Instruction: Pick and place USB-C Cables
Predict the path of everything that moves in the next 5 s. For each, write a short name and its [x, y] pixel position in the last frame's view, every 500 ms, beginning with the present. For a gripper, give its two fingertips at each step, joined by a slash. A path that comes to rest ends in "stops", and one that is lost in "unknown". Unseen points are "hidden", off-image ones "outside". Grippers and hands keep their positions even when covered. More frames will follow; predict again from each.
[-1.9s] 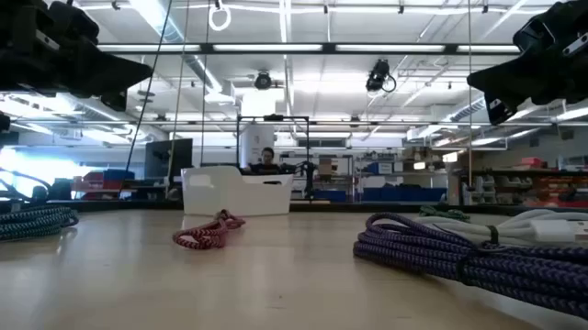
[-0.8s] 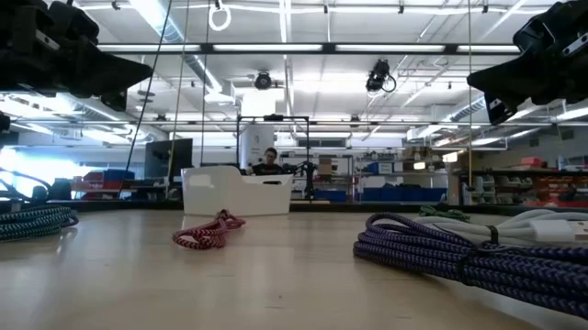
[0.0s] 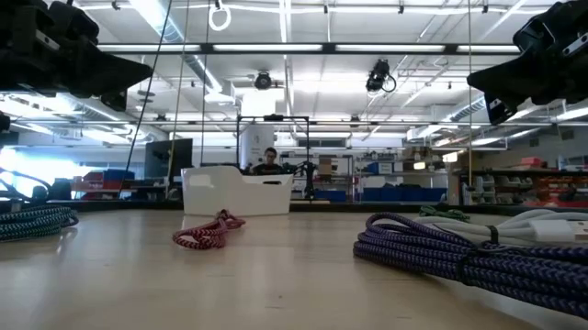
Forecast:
robot's left gripper: [151, 73]/[150, 71] [151, 73]/[150, 71] [151, 73]/[150, 71] [151, 73]/[150, 71] [151, 73]/[150, 71] [151, 73]/[150, 71] [151, 71]/[150, 69] [152, 59]/[150, 57] [160, 59]/[158, 53] [165, 63]/[160, 48] [176, 70]/[172, 61]
robot's right gripper: [467, 82]/[466, 83] [467, 82]/[466, 83] [467, 82]/[466, 83] [467, 82]/[466, 83] [467, 82]/[466, 83] [467, 82]/[466, 83] [465, 61]/[464, 63] [466, 30]/[465, 32] [449, 57]/[442, 70] [399, 75]/[388, 78] [454, 147]/[416, 146]

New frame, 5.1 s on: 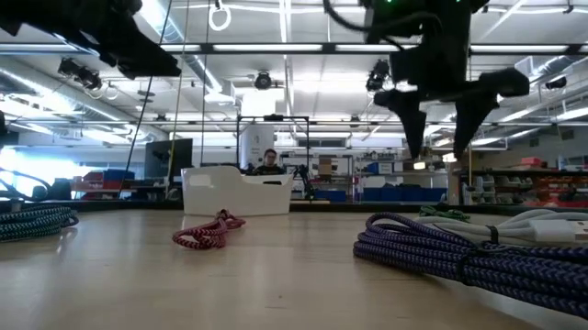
green braided cable bundle: [444, 215] [444, 215] [443, 215] [436, 213] [395, 192] [312, 136] [262, 135] [234, 146] [245, 165] hidden hidden
robot's left gripper: [183, 73]/[180, 64] [194, 79]/[192, 72] [195, 76]/[194, 69] stops
robot's right gripper: [459, 160]/[417, 159] [461, 207]/[417, 205] [452, 213]/[428, 212] [443, 220]/[427, 219] [404, 203]/[403, 203] [301, 117]/[300, 116] [249, 111]/[249, 110] [238, 153]/[237, 152] [247, 167]/[245, 165] [252, 173]/[247, 162] [275, 173]/[269, 165]

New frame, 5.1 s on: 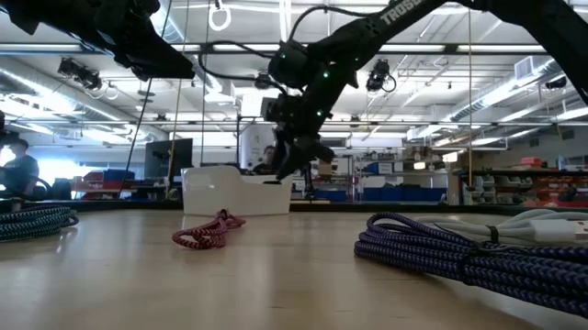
white plastic bin: [237, 192] [245, 192] [252, 192] [261, 192] [270, 192] stops
robot's left gripper: [195, 74]/[193, 66] [195, 74]/[193, 66] [195, 74]/[192, 66] [195, 74]/[192, 66] [195, 74]/[193, 66] [195, 74]/[193, 66] [194, 74]/[193, 63] [151, 75]/[147, 45] [30, 149]/[37, 131] outside outside
robot's right gripper: [278, 178]/[272, 170] [273, 191]/[268, 183] [282, 203]/[276, 196] [285, 207]/[276, 200] [279, 188]/[271, 181] [299, 115]/[295, 118] [368, 101]/[361, 115] [420, 131]/[405, 141] [444, 185]/[422, 187] [426, 198]/[409, 198] [429, 198]/[412, 198]

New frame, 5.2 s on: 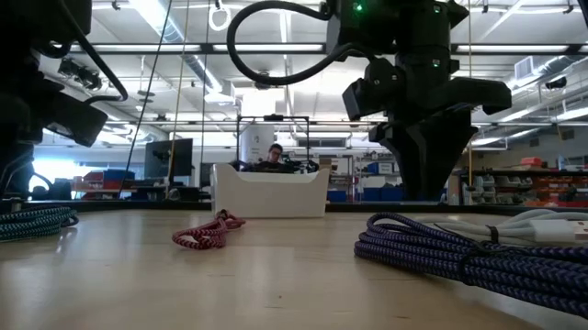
dark purple cable bundle: [31, 218] [38, 218] [93, 186] [198, 128] [254, 123] [265, 150] [268, 156] hidden hidden hidden hidden
robot's left gripper: outside outside [90, 192]/[89, 192] [223, 118]/[224, 118] [266, 113]/[267, 113] [267, 154]/[268, 155] [268, 159]/[270, 159] [265, 143]/[269, 143] [220, 82]/[222, 71] [114, 68]/[120, 47] [3, 106]/[16, 91]
robot's right gripper: [434, 199]/[416, 199] [437, 199]/[420, 199] [451, 198]/[434, 198] [479, 195]/[460, 195] [486, 195]/[465, 195] [482, 195]/[462, 195] [480, 196]/[460, 195] [479, 196]/[459, 195] [448, 198]/[428, 196] [397, 197]/[382, 194] [366, 191]/[352, 188]

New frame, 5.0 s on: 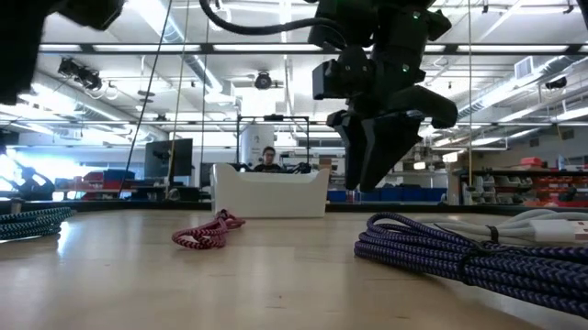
teal braided cable bundle: [26, 224] [26, 224] [26, 224] [29, 225] [40, 227] [81, 203] [168, 123] [215, 118] [263, 113] [263, 133] [264, 154]
robot's left gripper: [3, 106]/[16, 91] outside outside outside outside [84, 208]/[88, 208] [181, 129]/[183, 128] [239, 105]/[240, 105] [266, 115]/[267, 115] [265, 145]/[265, 145] [262, 159]/[263, 159]
robot's right gripper: [366, 191]/[352, 188] [362, 190]/[347, 186] [367, 190]/[350, 188] [369, 189]/[351, 188] [371, 189]/[353, 188] [372, 189]/[354, 189] [385, 192]/[367, 192] [365, 187]/[348, 187] [341, 181]/[330, 182] [335, 178]/[326, 180] [335, 179]/[327, 181]

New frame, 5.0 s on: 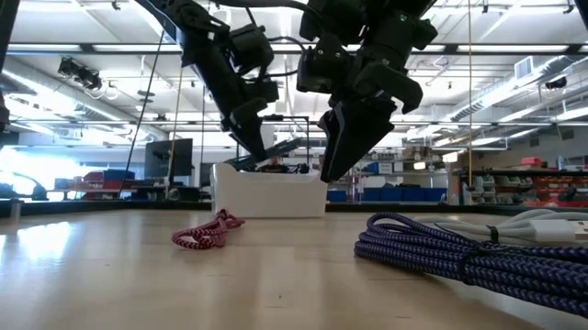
robot's left gripper: [262, 159]/[263, 159] [265, 158]/[268, 158] [263, 135]/[268, 133] [245, 82]/[249, 79] [215, 76]/[221, 74] [210, 66]/[214, 62] [210, 66]/[213, 63] [207, 60]/[207, 56] [201, 53]/[198, 46] stops
robot's right gripper: [335, 179]/[327, 181] [335, 178]/[327, 180] [337, 179]/[329, 181] [346, 182]/[337, 185] [412, 192]/[400, 198] [492, 150]/[472, 175] [489, 156]/[468, 180] [486, 154]/[462, 176] [491, 182]/[466, 193] [520, 233]/[493, 236] [503, 245]/[488, 243]

